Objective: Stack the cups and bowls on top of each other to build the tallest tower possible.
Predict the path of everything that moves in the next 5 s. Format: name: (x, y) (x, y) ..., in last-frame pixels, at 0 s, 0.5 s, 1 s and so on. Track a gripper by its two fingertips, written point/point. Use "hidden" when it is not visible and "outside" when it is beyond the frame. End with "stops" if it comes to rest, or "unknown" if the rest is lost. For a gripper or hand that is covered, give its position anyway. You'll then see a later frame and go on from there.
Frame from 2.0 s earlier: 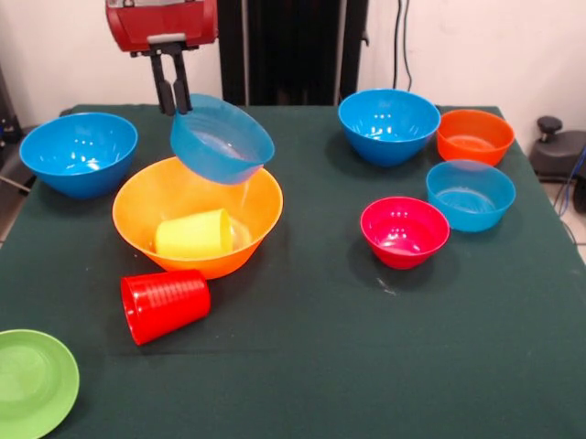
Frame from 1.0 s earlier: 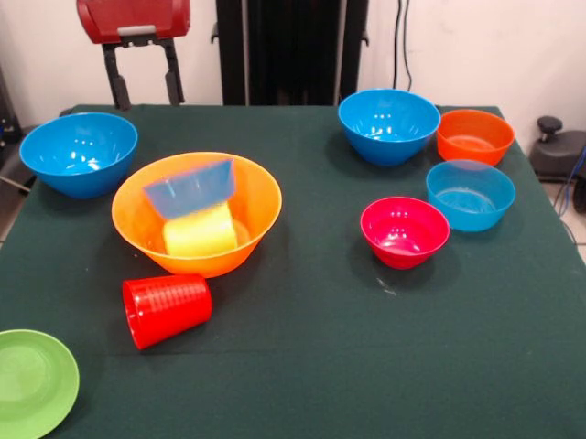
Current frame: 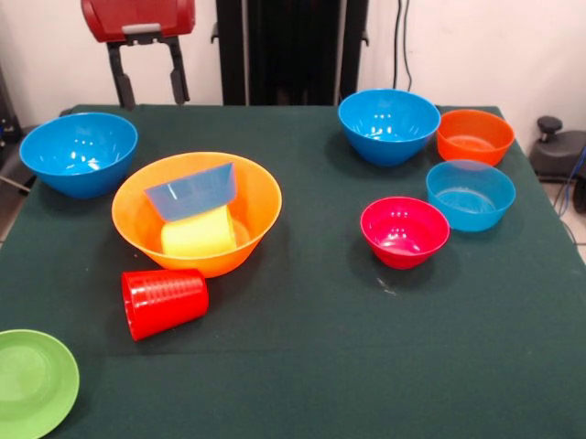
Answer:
robot gripper: (128, 108)/(182, 102) (114, 107)/(167, 104) (100, 111)/(151, 110) (108, 127)/(157, 126) (134, 145)/(182, 143) (144, 149)/(190, 145) (133, 120)/(179, 118) (105, 82)/(151, 84) (125, 85)/(171, 86) (132, 95)/(176, 94) (127, 108)/(169, 104)

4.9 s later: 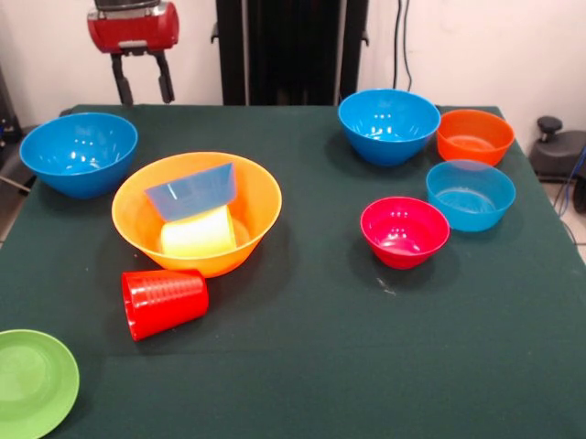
robot gripper: (127, 105)/(168, 102) (128, 118)/(169, 114) (129, 123)/(170, 117) (125, 123)/(168, 118) (114, 126)/(157, 121) (107, 127)/(150, 122) (117, 148)/(162, 141) (151, 187)/(196, 180) (169, 201)/(214, 194) (156, 195)/(201, 188) (119, 163)/(165, 158)

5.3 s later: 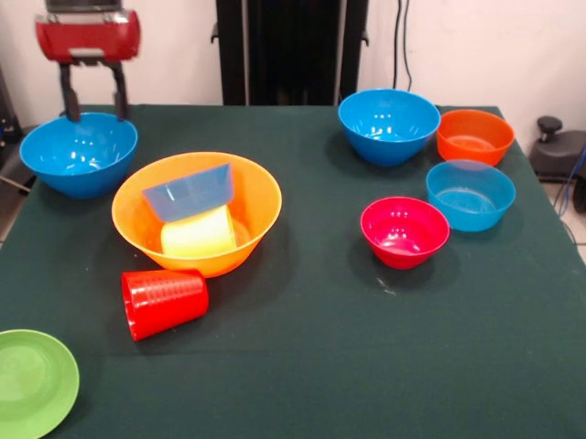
robot gripper: (74, 120)/(123, 119) (55, 103)/(105, 104) (80, 113)/(131, 113) (104, 108)/(153, 106) (114, 100)/(159, 99) (115, 94)/(158, 94) (100, 97)/(143, 97) (96, 108)/(139, 108) (103, 120)/(146, 118) (121, 141)/(164, 139) (131, 153)/(173, 149)

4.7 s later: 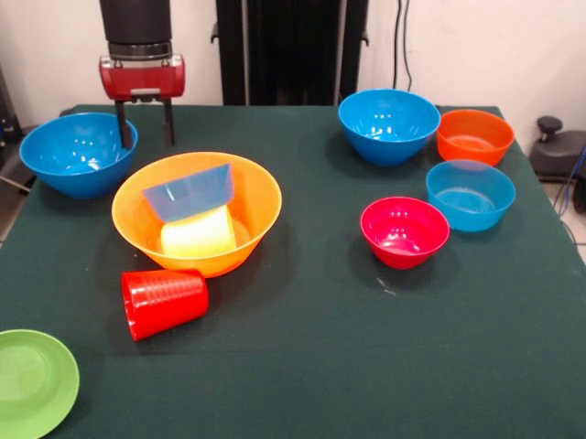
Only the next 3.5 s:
robot gripper: (127, 148)/(170, 145) (133, 155)/(175, 152) (120, 151)/(162, 147) (76, 127)/(119, 127) (81, 127)/(125, 126) (118, 138)/(162, 135) (127, 139)/(171, 137) (107, 130)/(151, 130)

